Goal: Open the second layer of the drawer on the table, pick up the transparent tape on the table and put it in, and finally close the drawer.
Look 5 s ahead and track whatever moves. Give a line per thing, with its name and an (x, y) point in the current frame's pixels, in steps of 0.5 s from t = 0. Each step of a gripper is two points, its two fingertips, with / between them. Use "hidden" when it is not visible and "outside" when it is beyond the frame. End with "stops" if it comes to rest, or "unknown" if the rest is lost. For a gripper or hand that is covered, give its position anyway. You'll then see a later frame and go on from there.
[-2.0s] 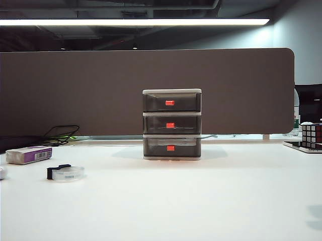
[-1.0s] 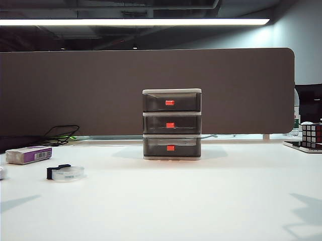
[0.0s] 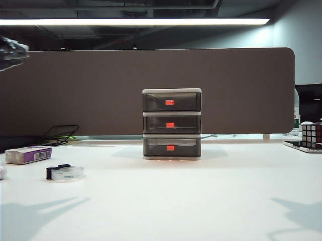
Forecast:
robot's left gripper: (21, 61)/(26, 55) (61, 69)/(70, 64) (104, 71)/(117, 66) (126, 108)/(146, 103) (151, 109)/(174, 105) (160, 121)/(185, 119) (154, 128)/(178, 127) (154, 127)/(176, 125) (158, 125)/(181, 122) (161, 126)/(183, 123) (157, 126)/(179, 123)
robot's right gripper: outside outside (311, 26)/(311, 26) (249, 57)/(249, 57) (230, 67)/(230, 67) (226, 77)/(226, 77) (219, 92)/(219, 92) (217, 91)/(217, 91) stops

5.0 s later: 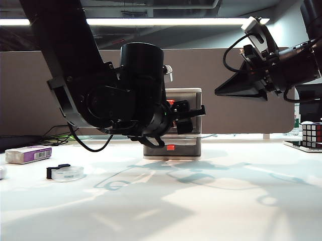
robot's left gripper: (157, 126)/(179, 123) (161, 126)/(178, 123) (164, 126)/(181, 123) (165, 124)/(182, 121) (164, 124)/(181, 121) (170, 123)/(174, 122) (171, 125)/(173, 125) (171, 127)/(173, 127) (178, 133)/(179, 133) (172, 133)/(191, 132) (170, 124)/(186, 121)
robot's right gripper: (215, 89)/(215, 89) (215, 89)/(215, 89) (215, 89)/(215, 89) (216, 89)/(216, 89) (216, 91)/(216, 91) (216, 91)/(216, 91) (202, 91)/(202, 91) (186, 94)/(186, 94) (185, 99)/(185, 99) stops

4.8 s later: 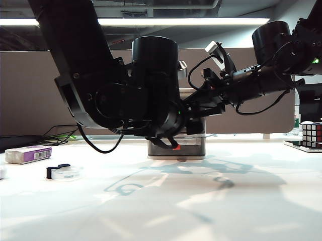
robot's left gripper: (172, 124)/(188, 122) (174, 123)/(189, 122) (171, 123)/(183, 122) (171, 124)/(183, 122) (171, 123)/(183, 122) (175, 126)/(181, 125) (178, 125)/(179, 125) (180, 125)/(182, 125) (175, 126)/(177, 126) (177, 132)/(179, 132) (161, 135)/(182, 134)

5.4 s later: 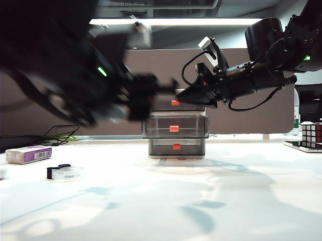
transparent tape roll with black cutter: (66, 173) (66, 173) (66, 173) (66, 173) (66, 173) (67, 173) (68, 174) (73, 148) (103, 99) (141, 87) (175, 109)
robot's left gripper: (126, 118)/(150, 120) (35, 136)/(51, 139) (41, 155)/(56, 171) (60, 165)/(76, 182) (67, 170)/(90, 181) (64, 174)/(90, 182) (71, 176)/(85, 180) (75, 159)/(87, 162) (104, 72)/(115, 71) (162, 91)/(172, 90) (176, 104)/(188, 104)
robot's right gripper: (176, 95)/(176, 95) (169, 60)/(169, 60) (168, 66)/(168, 66) (168, 68)/(168, 68) (168, 70)/(168, 70) (168, 71)/(168, 71) (168, 71)/(168, 71) (168, 71)/(168, 71) (169, 72)/(169, 72) (171, 56)/(171, 56) (172, 57)/(172, 57)

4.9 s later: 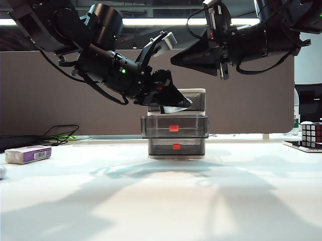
transparent tape roll with black cutter: (175, 105) (173, 126) (173, 131) (173, 131) (174, 130) (176, 129) (178, 129) stops
white three-tier drawer cabinet: (177, 124) (177, 124) (177, 124) (177, 124) (178, 124) (181, 124) (184, 124) stops
robot's left gripper: (177, 105)/(187, 105) (174, 103)/(191, 103) (164, 87)/(165, 87) (155, 116)/(156, 116) (158, 123)/(159, 123) (163, 122)/(164, 122) (167, 113)/(168, 113) (161, 92)/(162, 92) (158, 110)/(159, 110) (162, 115)/(162, 115) (161, 118)/(161, 118)
robot's right gripper: (172, 57)/(172, 57) (172, 57)/(172, 57) (175, 38)/(175, 38) (168, 84)/(168, 84) (168, 88)/(168, 88) (170, 91)/(170, 91) stops

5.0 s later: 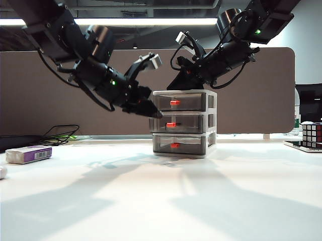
second smoky drawer with red handle: (178, 124) (180, 124) (181, 124) (183, 124) stops
robot's left gripper: (161, 118)/(161, 118) (164, 129)/(165, 129) (166, 121)/(167, 122) (149, 113)/(150, 113) (85, 64)/(86, 64) (8, 58)/(9, 58) outside (5, 71)/(6, 70) (1, 66)/(2, 65) outside outside
robot's right gripper: (170, 93)/(170, 93) (169, 93)/(169, 93) (169, 93)/(169, 93) (170, 90)/(170, 90) (194, 36)/(194, 36) (254, 68)/(254, 68) (295, 115)/(295, 115) (310, 110)/(310, 110) outside outside outside

